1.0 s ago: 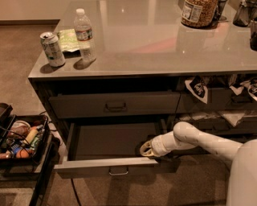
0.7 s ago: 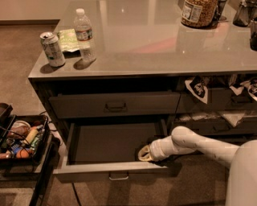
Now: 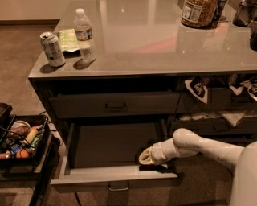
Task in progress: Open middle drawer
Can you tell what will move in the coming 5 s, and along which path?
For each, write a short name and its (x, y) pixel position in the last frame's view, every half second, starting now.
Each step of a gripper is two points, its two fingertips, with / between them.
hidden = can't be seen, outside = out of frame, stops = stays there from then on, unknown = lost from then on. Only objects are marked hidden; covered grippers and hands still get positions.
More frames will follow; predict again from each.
dark gray drawer with metal handle: (117, 152) (117, 152) (117, 155) (117, 159) stops
robot gripper: (140, 159)/(142, 163) (141, 163)/(144, 166) (141, 168)/(144, 172) (140, 173)/(142, 177) (139, 175)/(142, 179) (141, 166)/(143, 169) (145, 151)/(147, 155) (155, 142)/(157, 146) (168, 138)/(169, 141) (176, 141)/(177, 144) (175, 142)/(176, 146)

